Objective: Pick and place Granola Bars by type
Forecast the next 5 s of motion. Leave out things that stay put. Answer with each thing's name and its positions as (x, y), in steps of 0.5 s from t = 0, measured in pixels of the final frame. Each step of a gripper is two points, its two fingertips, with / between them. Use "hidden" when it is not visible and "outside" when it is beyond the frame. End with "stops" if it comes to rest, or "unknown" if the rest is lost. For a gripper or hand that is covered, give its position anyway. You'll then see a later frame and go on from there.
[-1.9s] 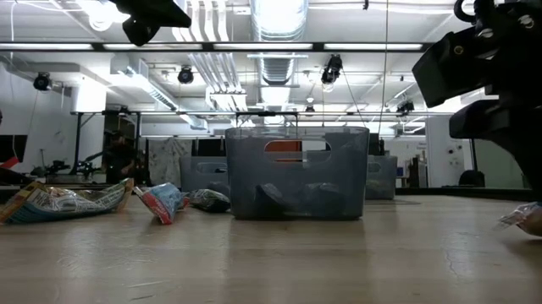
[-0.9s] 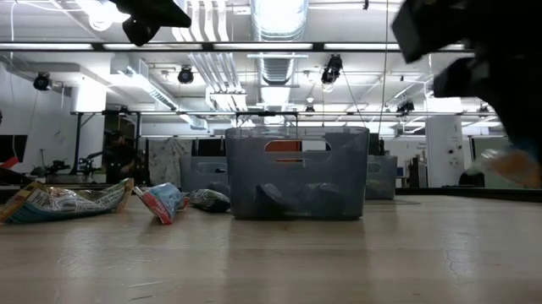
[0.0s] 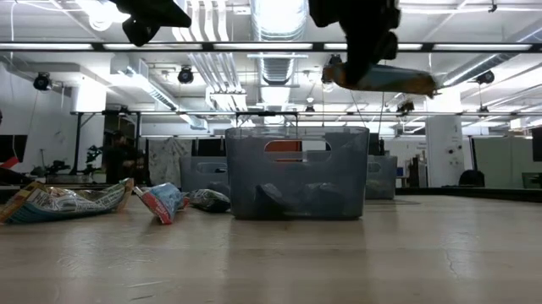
robot's left gripper: (190, 25)/(190, 25) (189, 25)/(189, 25) (189, 25)/(189, 25) (189, 25)/(189, 25) (189, 25)/(189, 25) (189, 25)/(189, 25) (189, 30)/(190, 19) (189, 32)/(191, 16) (196, 24)/(197, 7) (200, 22)/(190, 3) (194, 65)/(171, 53)
robot's right gripper: (353, 85)/(355, 87) (345, 95)/(347, 96) (336, 112)/(339, 113) (335, 141)/(338, 142) (340, 154)/(348, 156) (336, 137)/(347, 140) (337, 79)/(343, 85) (367, 16)/(367, 31) (382, 1)/(382, 19) (389, 14)/(388, 30) (391, 20)/(390, 36)

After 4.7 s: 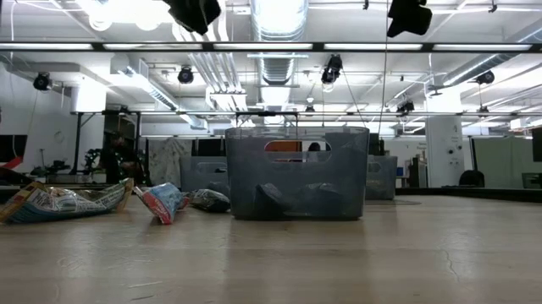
red and blue granola bar: (163, 202) (163, 202) (163, 202) (163, 202) (164, 202) (164, 203) (162, 203) (171, 194) (180, 160) (185, 114) (206, 106)
robot's left gripper: (199, 32)/(183, 15) (187, 94)/(161, 86) (184, 136)/(152, 133) (181, 176)/(148, 176) (174, 193)/(141, 194) (176, 206)/(142, 208) (164, 213)/(137, 214) (166, 204)/(155, 204) (159, 171)/(148, 171) (179, 121)/(171, 120) (218, 95)/(214, 95)

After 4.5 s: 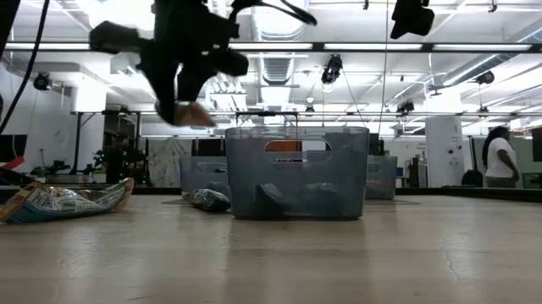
red and blue granola bar: (185, 114) (206, 106) (226, 98) (228, 98) (219, 128) (216, 160) (218, 173) stops
robot's left gripper: (179, 121)/(171, 120) (218, 95)/(214, 95) (231, 99)/(233, 98) (222, 105)/(227, 104) (218, 137)/(223, 135) (212, 165)/(218, 163) (212, 163)/(224, 159) (237, 122)/(242, 119) (236, 93)/(236, 93) (228, 57)/(228, 57) (214, 10)/(214, 10)

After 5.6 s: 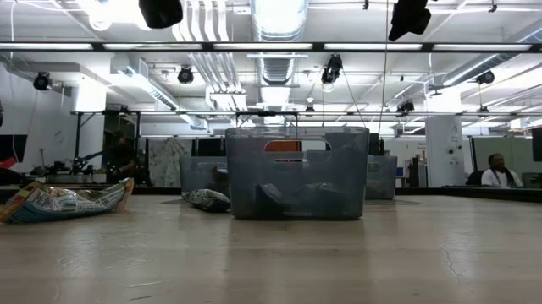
robot's left gripper: (170, 15)/(170, 15) (143, 26)/(143, 26) (130, 15)/(130, 15) (121, 9)/(121, 9) (121, 14)/(121, 14) (122, 15)/(122, 15) (123, 16)/(123, 16) (126, 21)/(126, 21) (133, 14)/(133, 14) (136, 17)/(136, 17) (138, 18)/(138, 18)
robot's right gripper: (394, 26)/(391, 39) (402, 22)/(398, 36) (410, 15)/(405, 31) outside/(426, 2) outside outside outside outside outside outside outside

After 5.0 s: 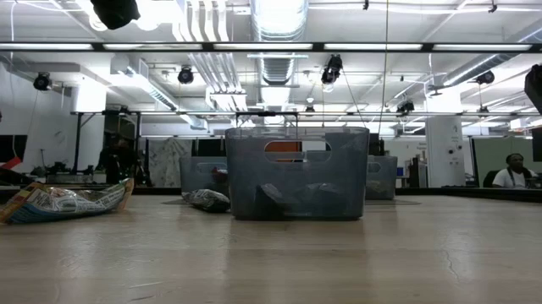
red and blue granola bar: hidden hidden hidden hidden hidden hidden hidden hidden hidden (495, 122) (397, 90)
robot's right gripper: outside outside outside outside outside outside outside outside outside (503, 123)/(508, 131) (370, 89)/(374, 96)

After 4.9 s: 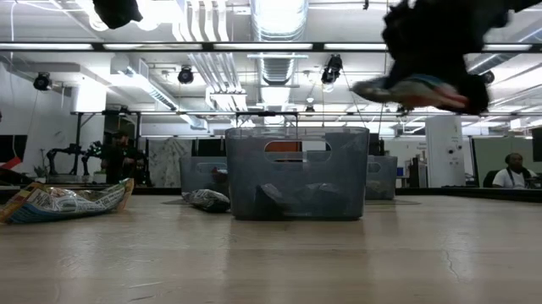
red and blue granola bar: (411, 92) (340, 83) (282, 80) (252, 89) (240, 107) (230, 126) (222, 150) (216, 171) (215, 177) stops
robot's left gripper: (141, 20)/(141, 20) (141, 20)/(141, 20) (141, 19)/(141, 19) (141, 20)/(141, 20) (141, 20)/(141, 20) (141, 20)/(141, 20) (141, 20)/(141, 20) (141, 20)/(141, 20) (141, 20)/(141, 20) (142, 19)/(142, 19) (150, 10)/(150, 10)
robot's right gripper: (389, 93)/(393, 100) (328, 80)/(331, 86) (272, 60)/(274, 65) (238, 98)/(240, 102) (225, 117)/(227, 121) (227, 117)/(230, 121) (224, 113)/(233, 126) (223, 113)/(233, 127) (220, 94)/(225, 105) (243, 51)/(243, 51) outside

